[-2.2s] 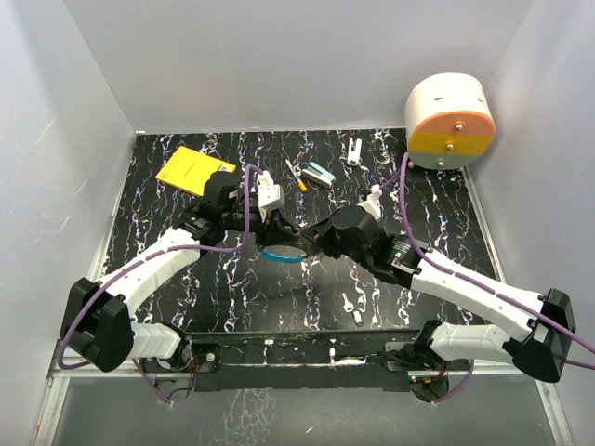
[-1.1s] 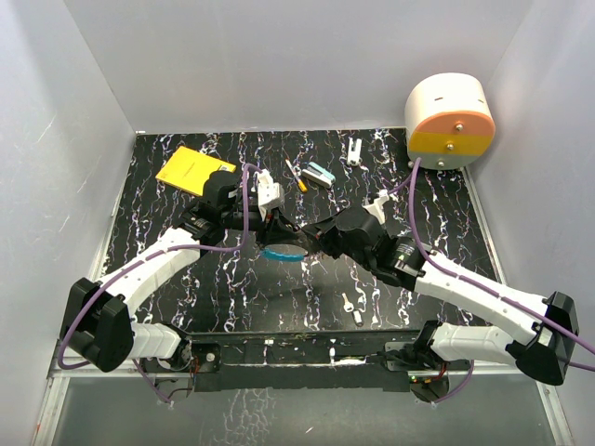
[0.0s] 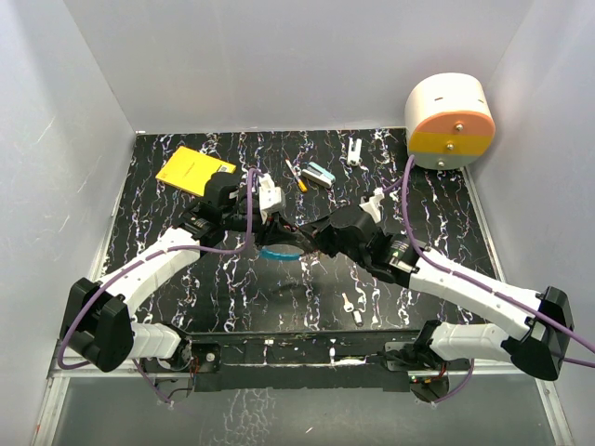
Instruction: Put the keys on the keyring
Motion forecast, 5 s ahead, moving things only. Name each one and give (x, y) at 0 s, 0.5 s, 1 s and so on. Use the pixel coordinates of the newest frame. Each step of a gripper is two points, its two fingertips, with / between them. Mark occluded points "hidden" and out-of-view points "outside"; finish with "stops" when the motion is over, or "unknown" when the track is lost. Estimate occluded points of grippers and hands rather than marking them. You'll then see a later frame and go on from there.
large keyring with blue handle: (284, 246) (283, 245) (283, 246) (283, 247) (283, 249) (284, 250) (284, 249) (284, 249) (284, 250) (284, 254) (282, 265)
key with yellow tag: hidden hidden hidden hidden hidden hidden hidden hidden hidden (315, 261) (311, 273)
robot's left gripper: (297, 231)/(298, 237) (296, 231)/(296, 237) (296, 232)/(296, 238) (297, 234)/(297, 240) (297, 235)/(298, 240) (297, 235)/(298, 240) (297, 234)/(298, 240) (297, 234)/(297, 240) (296, 236)/(296, 242) (295, 238)/(295, 244) (292, 254)/(291, 259)
robot's right gripper: (301, 227)/(303, 229) (300, 228)/(301, 230) (302, 229)/(303, 231) (301, 230)/(302, 232) (304, 232)/(305, 234) (302, 233)/(304, 235) (300, 231)/(302, 232) (300, 231)/(301, 233) (299, 230)/(300, 232) (320, 240)/(322, 242) (361, 279)/(363, 281)

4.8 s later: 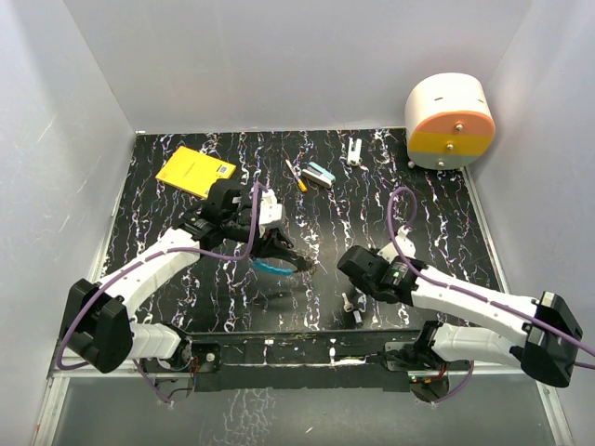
key with yellow tag: (312, 270) (310, 280) (311, 274) (314, 271) (311, 274) (310, 277) (309, 279) stops
robot's right gripper: (356, 275)/(357, 277) (366, 280)/(367, 281) (373, 258)/(375, 259) (367, 278)/(369, 280) (355, 281)/(366, 288) (334, 249)/(343, 253) (295, 236)/(302, 237) (284, 246)/(290, 246) (285, 251)/(291, 252) (288, 257)/(294, 257) (288, 256)/(294, 257)

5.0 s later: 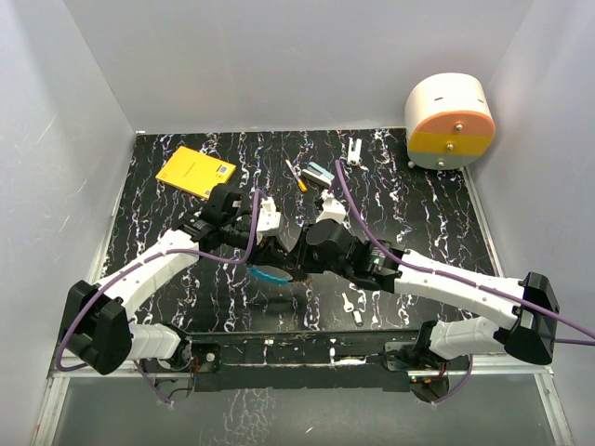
key with yellow tag: (306, 282) (306, 282) (306, 282) (306, 281) (306, 280) (308, 285) (309, 295) (306, 295) (305, 297) hidden hidden
robot's right gripper: (288, 256)/(294, 257) (287, 257)/(293, 257) (285, 254)/(292, 254) (285, 253)/(290, 253) (287, 252)/(288, 252) (304, 268)/(305, 268) (305, 270)/(308, 270) (298, 275)/(307, 273) (295, 281)/(307, 272) (289, 280)/(302, 266) (291, 275)/(295, 271)

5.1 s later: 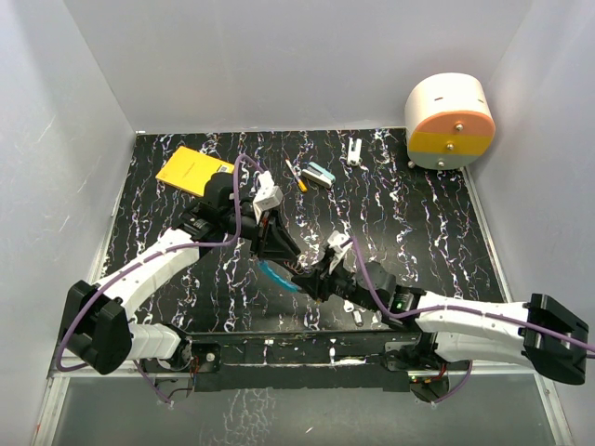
large keyring with blue handle: (285, 274) (298, 281) (299, 286) (299, 286) (297, 285) (297, 285) (298, 285) (298, 283) (296, 282) (298, 285) (301, 289)
robot's left gripper: (299, 254)/(298, 258) (301, 219)/(297, 243) (300, 241)/(289, 267) (303, 253)/(289, 280) (304, 256)/(292, 278) (302, 260)/(296, 272) (300, 264)/(295, 273) (300, 263)/(296, 271) (302, 261)/(297, 269) (300, 251)/(295, 264) (294, 235)/(290, 251)
robot's right gripper: (292, 275)/(296, 271) (293, 277)/(297, 274) (300, 288)/(304, 285) (298, 289)/(302, 286) (294, 287)/(298, 284) (294, 287)/(298, 284) (295, 286)/(299, 283) (295, 285)/(299, 282) (297, 284)/(301, 281) (301, 287)/(305, 284) (304, 292)/(308, 289)

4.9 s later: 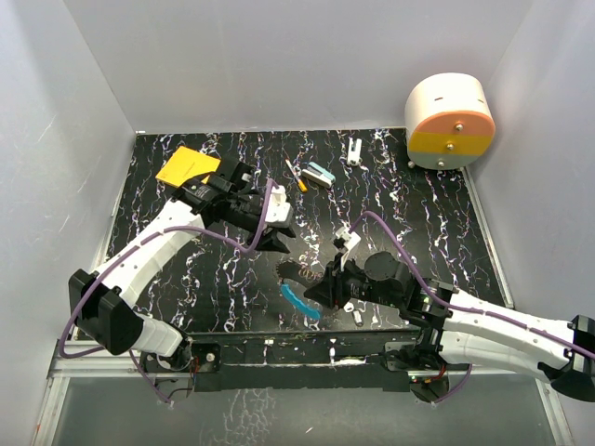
robot's left gripper: (295, 237)/(291, 251) (301, 247)/(289, 271) (309, 256)/(297, 279) (308, 265)/(298, 283) (305, 270)/(297, 284) (304, 271)/(298, 280) (304, 272)/(300, 278) (304, 272)/(301, 278) (306, 270)/(303, 275) (306, 271)/(302, 278) (304, 268)/(299, 280)

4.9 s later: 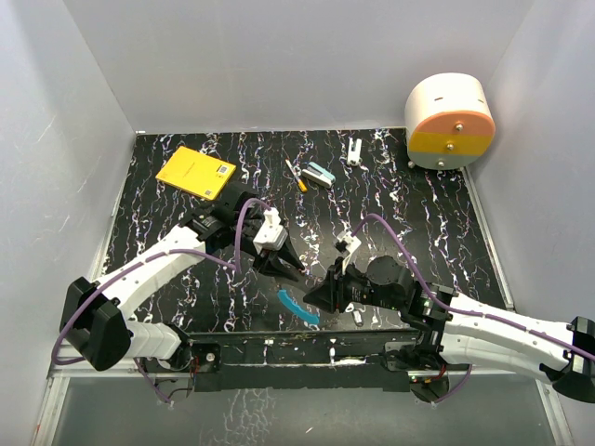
robot's left gripper: (304, 270)/(300, 280) (309, 259)/(297, 282) (313, 275)/(298, 297) (312, 277)/(298, 297) (310, 278)/(302, 291) (310, 280)/(304, 289) (309, 279)/(302, 290) (312, 278)/(304, 289) (306, 270)/(299, 282) (312, 262)/(305, 276) (311, 269)/(305, 281)

